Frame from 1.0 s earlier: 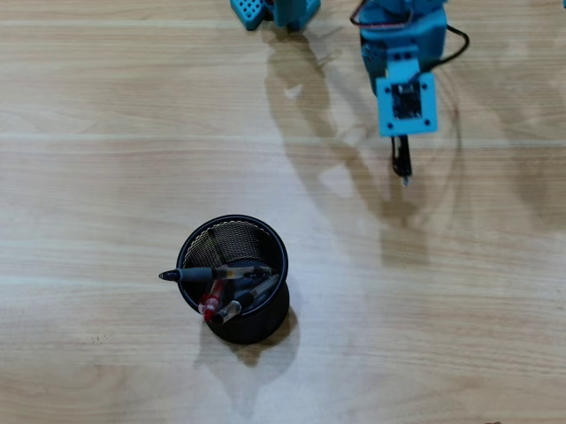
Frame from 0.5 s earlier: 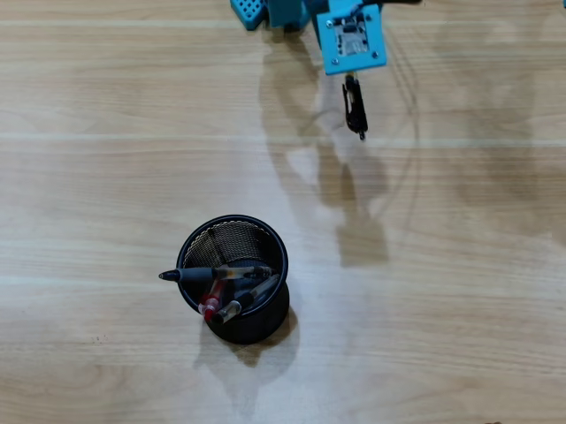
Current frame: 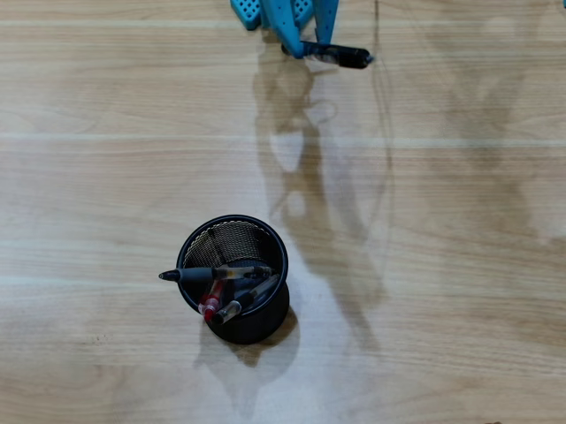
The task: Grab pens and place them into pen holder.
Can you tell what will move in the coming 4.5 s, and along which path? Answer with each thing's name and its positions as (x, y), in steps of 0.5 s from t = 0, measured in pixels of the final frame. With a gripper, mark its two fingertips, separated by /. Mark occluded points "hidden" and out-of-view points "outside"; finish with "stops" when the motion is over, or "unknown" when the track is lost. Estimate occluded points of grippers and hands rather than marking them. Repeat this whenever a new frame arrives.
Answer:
black retractable pen: (327, 55) (289, 110) (252, 165) (237, 212) (227, 257) (226, 278) (227, 292) stops
blue robot gripper: (298, 56)/(324, 45) (268, 120)/(295, 114) (239, 184)/(267, 183) (226, 223)/(253, 226) (217, 256)/(244, 262) (223, 227)/(243, 232) (232, 183)/(244, 185) (245, 157)/(254, 158) (259, 131)/(264, 130) (272, 105)/(273, 102)

